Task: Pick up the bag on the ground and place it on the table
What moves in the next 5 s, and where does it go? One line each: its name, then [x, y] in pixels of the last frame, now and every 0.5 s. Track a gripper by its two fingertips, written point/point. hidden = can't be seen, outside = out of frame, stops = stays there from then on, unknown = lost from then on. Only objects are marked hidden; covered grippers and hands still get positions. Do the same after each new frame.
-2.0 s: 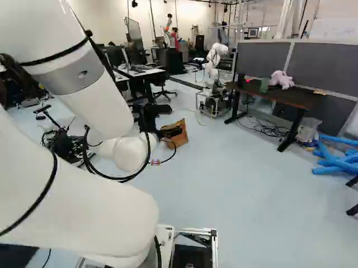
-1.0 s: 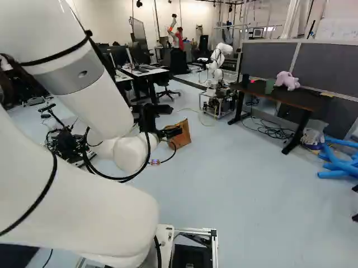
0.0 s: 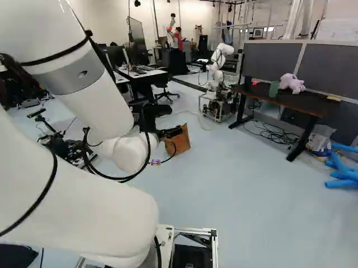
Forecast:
brown paper bag: [177, 141] [177, 145] [178, 151] [178, 158] [172, 166] [167, 174] [167, 181] [167, 185] stops

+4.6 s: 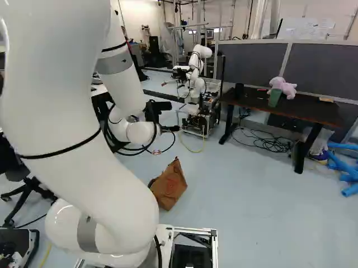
black robot gripper: [180, 130]/[177, 127] [176, 134]/[174, 130] [173, 137]/[171, 133] [172, 145]/[169, 141] [172, 153]/[168, 149] [172, 161]/[167, 157] [171, 166]/[166, 161] [171, 170]/[165, 166] [171, 172]/[165, 168] [171, 173]/[164, 169] [169, 176]/[161, 172]

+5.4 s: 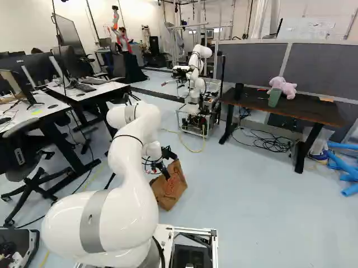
brown paper bag: [167, 185] [167, 185] [167, 185] [167, 185] [165, 186] [164, 186] [162, 186] [161, 184] [160, 183] [161, 182] [165, 182]
black robot gripper: [169, 180]/[159, 175] [169, 184]/[158, 179] [164, 182]/[160, 179] [163, 182]/[161, 180] [161, 183]/[159, 181] [159, 183]/[157, 181] [157, 182]/[156, 181] [156, 182]/[154, 180] [155, 181]/[153, 179] [155, 180]/[153, 178] [160, 179]/[158, 177]

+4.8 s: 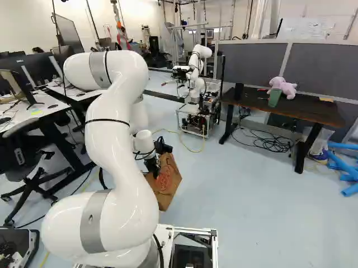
brown paper bag: [163, 181] [168, 182] [170, 179] [171, 176] [172, 174] [171, 171] [171, 169] [171, 166] [171, 163] [171, 158] [171, 152]
black robot gripper: [157, 179]/[156, 178] [163, 178]/[162, 176] [165, 175]/[163, 173] [167, 172]/[165, 170] [168, 169]/[167, 167] [168, 166]/[166, 165] [168, 164]/[166, 162] [168, 161]/[167, 160] [168, 158]/[167, 157] [168, 153]/[167, 151] [168, 146]/[167, 144]

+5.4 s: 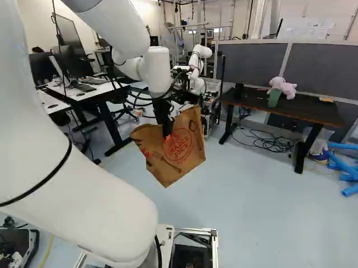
brown paper bag: [172, 147] [171, 139] [170, 132] [169, 125] [168, 120] stops
black robot gripper: [168, 140]/[167, 138] [168, 132]/[167, 130] [168, 124]/[166, 122] [167, 116]/[165, 114] [165, 110]/[164, 109] stops

